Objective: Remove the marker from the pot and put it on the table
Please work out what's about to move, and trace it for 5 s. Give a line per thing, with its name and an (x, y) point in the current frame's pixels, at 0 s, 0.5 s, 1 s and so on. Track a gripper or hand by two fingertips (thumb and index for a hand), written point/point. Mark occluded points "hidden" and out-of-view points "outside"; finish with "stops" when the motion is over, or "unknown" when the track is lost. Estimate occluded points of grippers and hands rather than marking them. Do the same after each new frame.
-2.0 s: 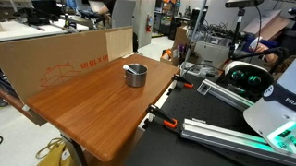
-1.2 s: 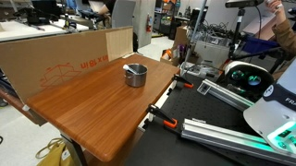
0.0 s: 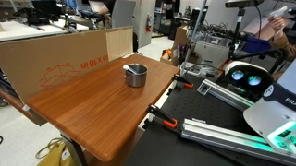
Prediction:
human hand: (277, 18)/(270, 20) (279, 21)/(273, 24) (277, 26)/(271, 29) (275, 33)/(269, 36) (272, 38)/(265, 41) (272, 43)/(265, 46) (273, 46)/(266, 49) (272, 47)/(266, 50) (272, 48)/(266, 51) (274, 44)/(268, 47) (278, 37)/(271, 40)
gripper: (176, 12)/(170, 19) (164, 13)/(165, 24) (151, 18)/(157, 31) (140, 32)/(151, 44) (136, 45)/(149, 54) (134, 50)/(147, 58) (132, 59)/(144, 67) (128, 63)/(139, 71) (129, 65)/(133, 69) (130, 67)/(133, 69) (129, 65)/(131, 67)

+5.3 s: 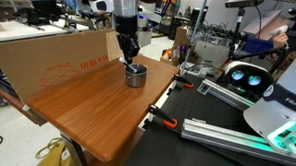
white marker with black cap: (130, 67) (131, 60) (127, 49) (124, 47) (119, 61) (115, 73) (114, 83) (114, 89) (114, 91) stops
human hand: (280, 33)/(273, 36) (281, 21)/(274, 24) (275, 18)/(268, 21) (267, 27)/(261, 30) (265, 38)/(258, 40) (264, 48)/(257, 50) (265, 55)/(258, 57) (265, 60)/(259, 62) (265, 64)/(259, 66) (265, 65)/(259, 67) (267, 61)/(260, 62)
gripper: (127, 61)/(129, 63) (130, 54)/(132, 57) (124, 38)/(125, 41) (126, 34)/(126, 36) (119, 48)/(118, 50) (112, 66)/(111, 68) (111, 74)/(110, 77) (112, 82)/(111, 84) (112, 84)/(110, 87) (110, 82)/(106, 89) (109, 75)/(99, 89)

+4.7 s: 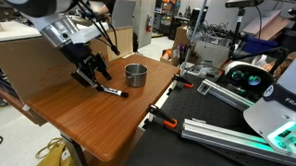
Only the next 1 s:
human hand: (265, 65)/(259, 67) (268, 57)/(261, 58) (274, 39)/(266, 42)
gripper: (110, 79)/(103, 89) (107, 74)/(97, 88) (96, 67)/(85, 81)

